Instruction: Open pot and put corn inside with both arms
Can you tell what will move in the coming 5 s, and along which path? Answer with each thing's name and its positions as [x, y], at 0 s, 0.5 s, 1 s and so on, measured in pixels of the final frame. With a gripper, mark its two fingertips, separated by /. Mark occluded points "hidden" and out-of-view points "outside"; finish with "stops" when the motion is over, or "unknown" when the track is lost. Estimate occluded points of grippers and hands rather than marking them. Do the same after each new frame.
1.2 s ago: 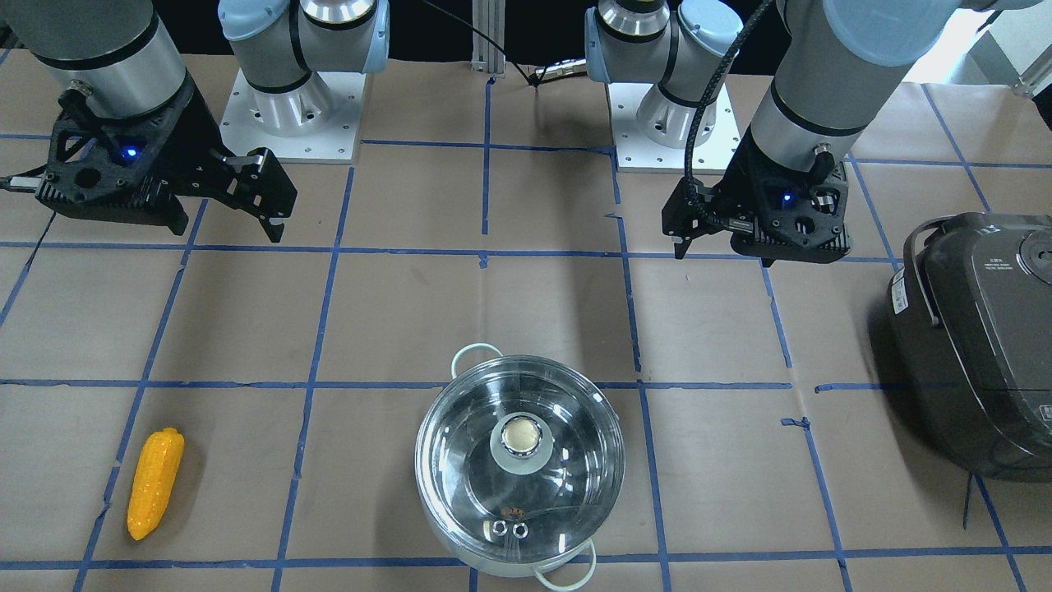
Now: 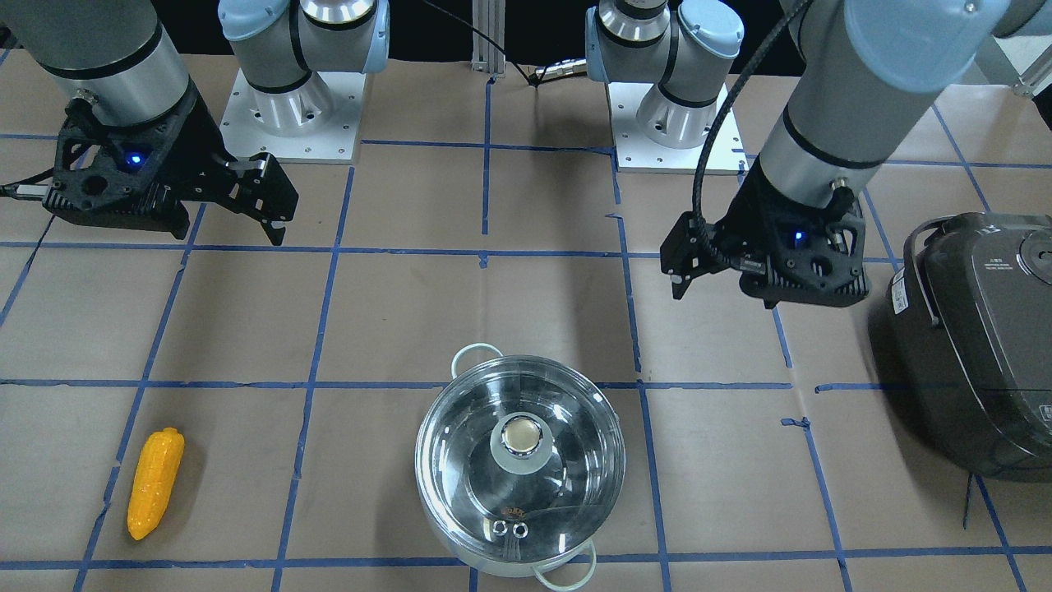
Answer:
yellow corn cob: [155, 482] [155, 482] [155, 482] [151, 483] [136, 486] [139, 465] [185, 384] [253, 352] [358, 406] [464, 461] [488, 470]
glass pot lid: [519, 459] [519, 459] [519, 459] [519, 459] [519, 459] [518, 459] [515, 460] [551, 452] [660, 428] [769, 405] [771, 429]
robot's left gripper: [759, 305]/[676, 296] [695, 418]/[612, 408] [617, 498]/[536, 491] [585, 498]/[505, 490] [553, 448]/[474, 440] [550, 444]/[473, 438] [537, 444]/[484, 440] [538, 433]/[495, 430] [661, 377]/[614, 375] [810, 383]/[768, 384] [795, 447]/[759, 448]
robot's right gripper: [278, 244]/[191, 238] [238, 356]/[153, 352] [184, 482]/[109, 483] [194, 483]/[131, 486] [177, 482]/[147, 482] [142, 476]/[108, 477] [182, 401]/[143, 402] [259, 323]/[218, 326] [326, 348]/[286, 349] [477, 435]/[441, 438] [530, 465]/[499, 467]

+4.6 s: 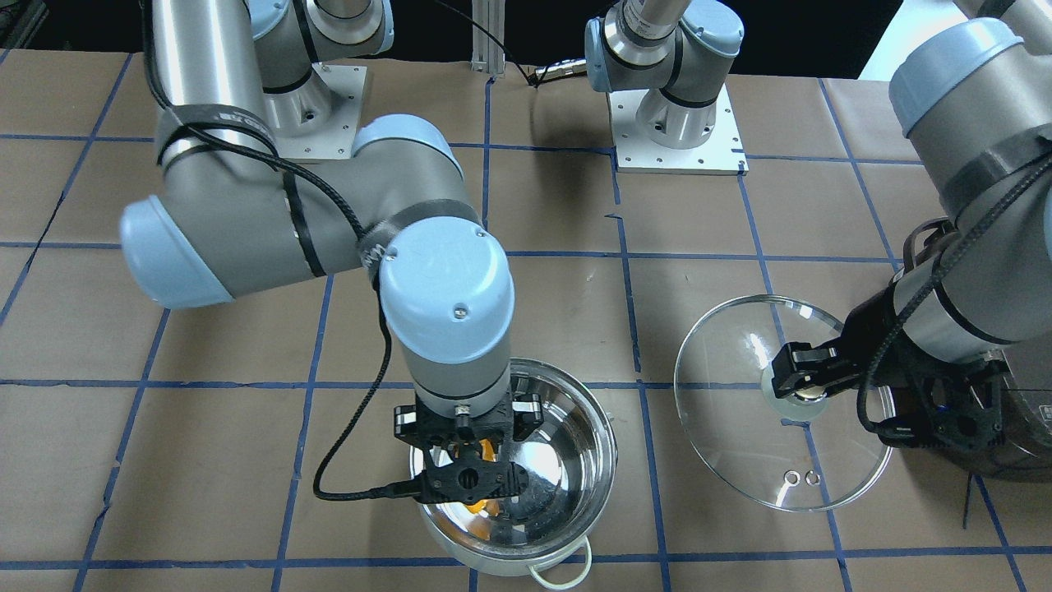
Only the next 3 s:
yellow corn cob: [478, 469] [490, 470] [501, 472] [510, 474] stops
glass pot lid: [784, 401] [769, 434] [754, 467] [743, 492] stops
robot's left gripper: [815, 389]/[774, 390] [790, 454]/[755, 455] [775, 474]/[742, 474] [793, 467]/[742, 466] [831, 372]/[759, 369] [825, 253]/[748, 246] [780, 241]/[702, 229]
robot's right gripper: [490, 442]/[455, 445] [531, 466]/[500, 468] [540, 458]/[489, 462] [521, 417]/[444, 420] [367, 335]/[280, 328] [293, 275]/[215, 265] [300, 266]/[212, 256]

